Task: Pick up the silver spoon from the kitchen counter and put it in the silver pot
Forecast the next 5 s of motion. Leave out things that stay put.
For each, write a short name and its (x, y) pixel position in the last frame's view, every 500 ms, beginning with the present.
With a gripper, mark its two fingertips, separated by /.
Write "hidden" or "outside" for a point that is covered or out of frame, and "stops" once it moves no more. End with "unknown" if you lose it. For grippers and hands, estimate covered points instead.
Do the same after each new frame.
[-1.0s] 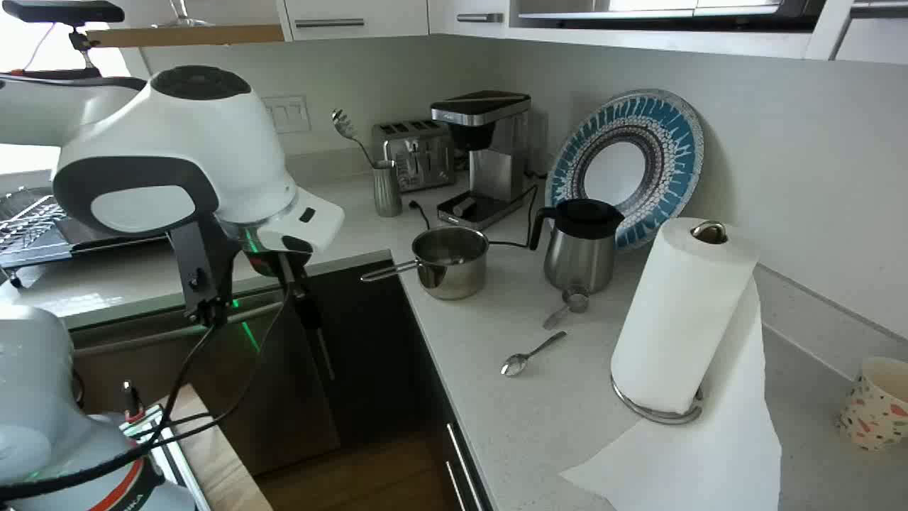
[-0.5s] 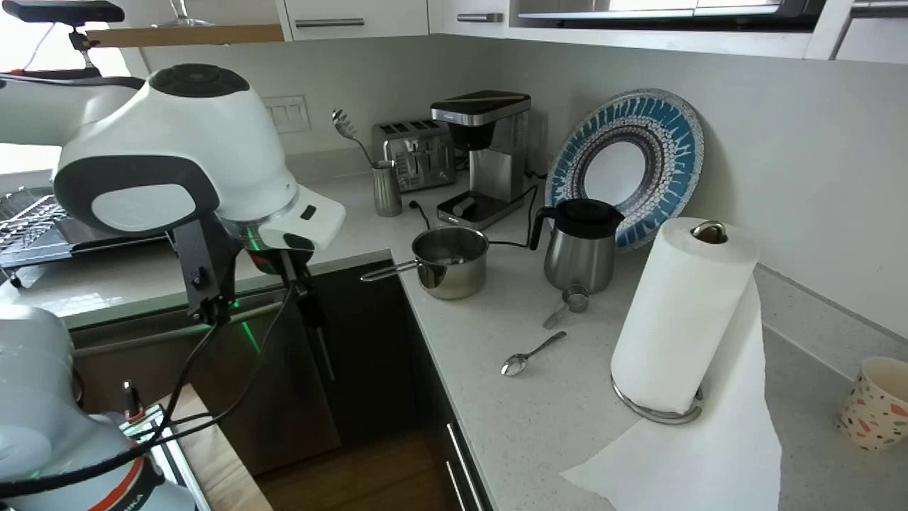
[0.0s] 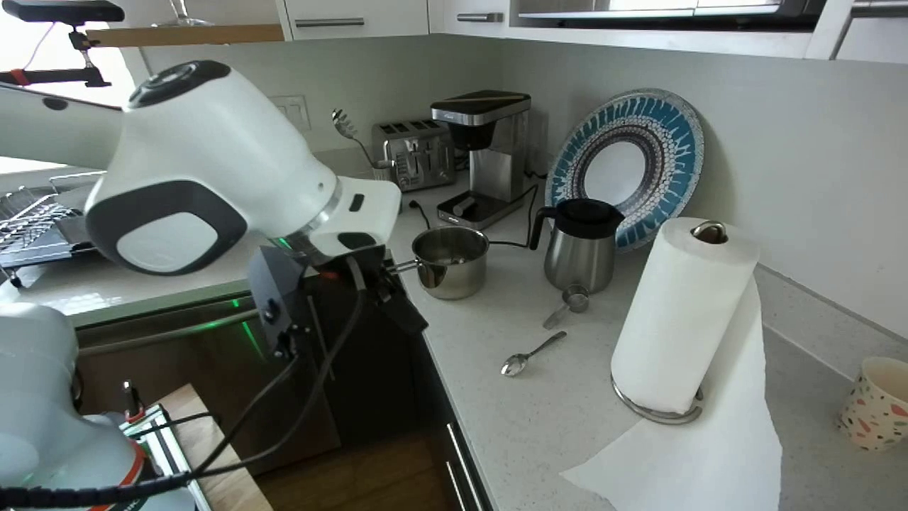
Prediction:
gripper: (419, 326)/(391, 291) (474, 395)/(447, 347) (472, 373)/(443, 328) (490, 357)/(457, 311) (558, 393)/(519, 352) (558, 385)/(519, 346) (547, 393)/(515, 356) (552, 378)/(523, 342) (557, 359)/(537, 326) (541, 380)/(522, 348) (533, 375)/(516, 350)

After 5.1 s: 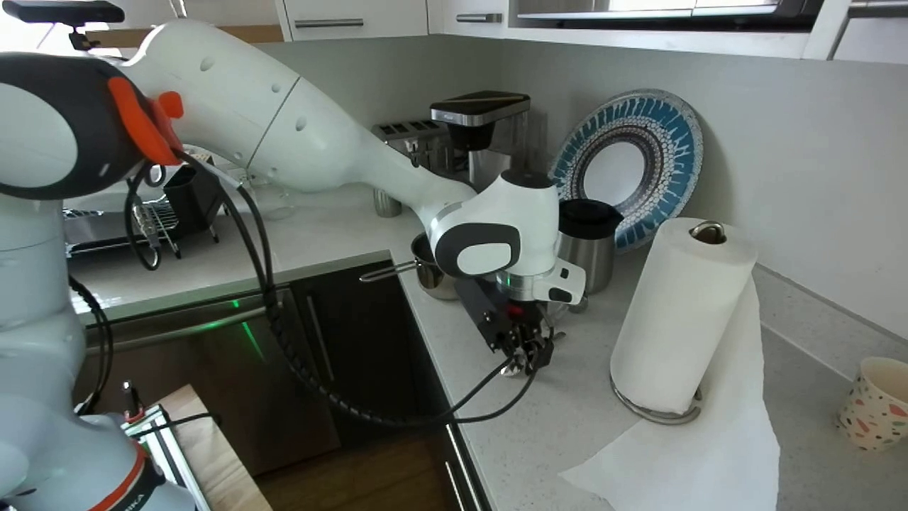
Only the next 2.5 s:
silver spoon: (529, 355) (527, 359) (525, 346) (517, 296) (478, 257) (460, 238)
gripper: (532, 373)/(514, 350) (527, 367)/(523, 363) (526, 360)/(523, 357) (521, 294)/(518, 291) (475, 260)/(472, 258) (453, 240)/(450, 238)

